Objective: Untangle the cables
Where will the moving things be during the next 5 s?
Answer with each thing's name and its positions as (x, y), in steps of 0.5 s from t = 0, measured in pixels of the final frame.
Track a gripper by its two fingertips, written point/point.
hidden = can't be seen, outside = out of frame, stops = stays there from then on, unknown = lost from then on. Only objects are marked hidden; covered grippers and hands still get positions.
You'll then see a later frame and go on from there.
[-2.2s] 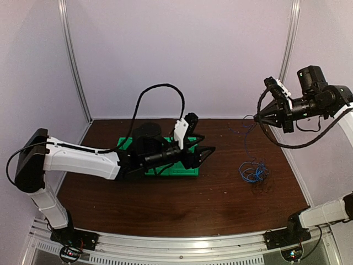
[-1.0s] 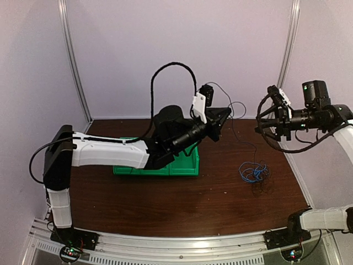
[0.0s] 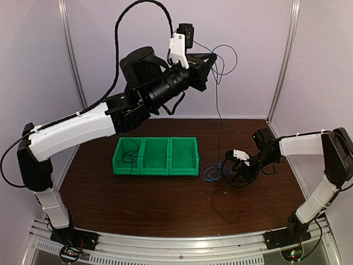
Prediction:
dark blue cable: (219, 88) (214, 78) (181, 96) (166, 99) (151, 101) (137, 100) (66, 87) (114, 44) (111, 58) (117, 83) (129, 124)
light blue cable: (214, 172) (218, 177) (202, 187) (189, 191) (186, 192) (198, 195) (227, 187) (231, 185) stops
light blue cable: (218, 173) (222, 178) (202, 187) (187, 191) (184, 192) (197, 195) (226, 188) (229, 186) stops
thin brown cable: (225, 174) (225, 169) (200, 176) (181, 183) (177, 186) (191, 190) (219, 183) (222, 182) stops
thin brown cable: (227, 183) (226, 176) (202, 180) (181, 188) (175, 190) (187, 192) (214, 186) (217, 184) stops
robot's left gripper: (215, 56)/(215, 56) (195, 8)/(195, 8) outside outside outside outside outside (105, 7)/(105, 7) (105, 28)/(105, 28) (110, 56)/(111, 56) (126, 100)/(126, 100)
robot's right gripper: (232, 180)/(233, 171) (239, 171)/(240, 171) (269, 166)/(269, 165) (228, 152)/(231, 133) (183, 188)/(180, 168) (180, 193)/(179, 189) (216, 186)/(216, 181) (220, 181)/(221, 164) (235, 178)/(238, 160) (237, 183)/(241, 166) (239, 187)/(243, 170)

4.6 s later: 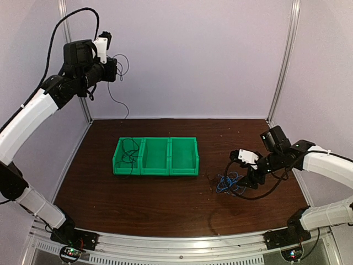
dark blue cable: (120, 88) (130, 129) (130, 148) (129, 153) stops
robot's left gripper: (114, 63)/(114, 63) (125, 106)/(125, 106) (123, 131)/(123, 131) (130, 153)/(131, 153) (119, 136)/(131, 139) (108, 158)/(118, 159) (114, 171)/(114, 171) (124, 154)/(124, 154) (121, 144)/(131, 145) (113, 122)/(127, 125) (141, 120)/(153, 127)
robot's right gripper: (237, 184)/(241, 167) (239, 187)/(244, 170) (239, 184)/(244, 168) (239, 185)/(244, 169) (239, 186)/(244, 170) (238, 186)/(243, 170) (239, 186)/(244, 170) (239, 187)/(244, 171) (240, 180)/(245, 167) (244, 182)/(249, 171) (243, 176)/(244, 175)

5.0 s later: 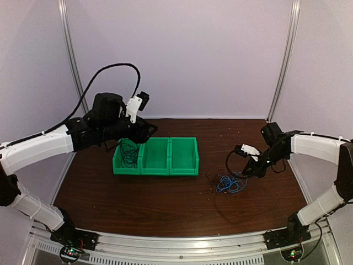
light blue cable: (232, 183) (242, 159) (243, 155) (249, 112) (254, 88) (257, 105) (252, 122) (255, 137) (255, 136) (256, 132) (259, 118)
light blue cable: (229, 184) (234, 167) (235, 166) (242, 166) (240, 171) (244, 174) (241, 178) (242, 178) (242, 178) (241, 178) (239, 180)
thin brown cable: (221, 181) (226, 177) (229, 173) (229, 176) stops
thin brown cable: (216, 183) (221, 185) (217, 196) (217, 197) stops
robot's left gripper: (146, 122)/(158, 129) (213, 140)/(223, 151) (238, 133)/(247, 140) (223, 165)/(231, 168) (220, 175)/(226, 178) (212, 186)/(217, 190) (209, 163)/(219, 171) (226, 164)/(234, 169) (235, 163)/(241, 168) (239, 170)/(239, 171) (229, 182)/(229, 182)
robot's right gripper: (243, 173)/(244, 173) (251, 139)/(251, 139) (250, 131)/(250, 131) (265, 82)/(265, 82) (277, 37)/(277, 37) (288, 28)/(288, 28) (269, 84)/(269, 84) (269, 106)/(269, 106) (269, 108)/(269, 108) (269, 107)/(269, 107) (294, 31)/(294, 31)

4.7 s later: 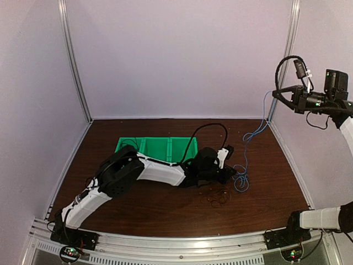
light blue cable: (258, 127) (260, 113) (262, 98) (234, 114) (198, 118) (175, 130) (161, 145) (154, 158) stops
robot's left gripper: (235, 173)/(236, 173) (228, 183)/(229, 183) (225, 165)/(232, 169) (196, 153)/(205, 159) (118, 131)/(132, 136) (83, 130)/(99, 131) (83, 129)/(99, 130) (83, 129)/(99, 130) (84, 129)/(100, 130) (101, 126)/(113, 129) (157, 145)/(167, 153)
robot's right gripper: (273, 93)/(273, 93) (299, 19)/(299, 19) (280, 65)/(280, 65) (250, 79)/(250, 79) (205, 94)/(205, 94) (171, 104)/(171, 104) (165, 119)/(165, 119) (158, 145)/(158, 145) (159, 148)/(163, 142) (208, 132)/(211, 128) (235, 168)/(238, 163)

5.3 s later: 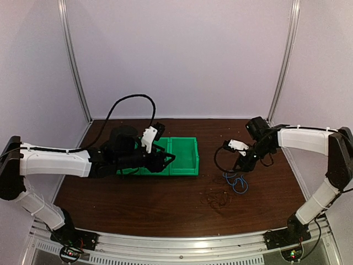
light blue cable: (236, 182) (236, 180) (231, 158) (232, 134) (244, 99) (237, 97) (229, 95) (184, 115) (166, 119) (160, 132) (155, 142)
robot's left gripper: (165, 151)/(175, 158) (166, 149)/(176, 155) (205, 147)/(214, 157) (236, 149)/(239, 151) (234, 163)/(237, 165) (227, 171)/(232, 175) (211, 140)/(221, 147) (124, 127)/(137, 129) (91, 127)/(107, 130) (90, 130)/(106, 134) (90, 130)/(106, 134)
robot's right gripper: (234, 170)/(237, 164) (234, 172)/(234, 172) (235, 131)/(235, 131) (237, 116)/(237, 116) (266, 40)/(266, 40) (265, 28)/(265, 27) (238, 64)/(238, 64) (192, 88)/(192, 88) (166, 93)/(166, 93) (160, 94)/(160, 94) (156, 116)/(156, 116)

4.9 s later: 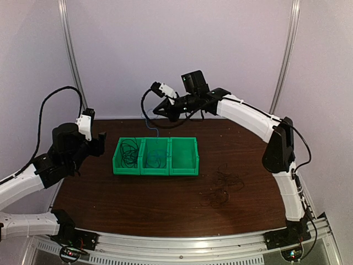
light blue cable: (155, 141) (156, 152) (157, 158) stops
thin brown cable: (226, 177) (226, 177) (226, 177) (226, 177) (226, 177) (226, 177) (225, 169) (234, 139) (245, 107) (255, 91) (264, 87)
robot's left gripper: (90, 130)/(106, 134) (90, 131)/(106, 135) (90, 131)/(106, 135) (91, 132)/(107, 135) (101, 133)/(115, 139) (102, 134)/(116, 139) (114, 137)/(126, 142) (196, 128)/(210, 138) (232, 146)/(236, 149) (232, 170)/(233, 170) (220, 176)/(226, 182)
robot's right gripper: (155, 112)/(155, 112) (161, 138)/(161, 138) (159, 152)/(160, 151) (164, 137)/(167, 132) (219, 145)/(222, 140) (226, 168)/(229, 160) (227, 156)/(227, 156) (237, 112)/(237, 112) (251, 60)/(251, 60) (297, 2)/(297, 2) (293, 29)/(293, 29)

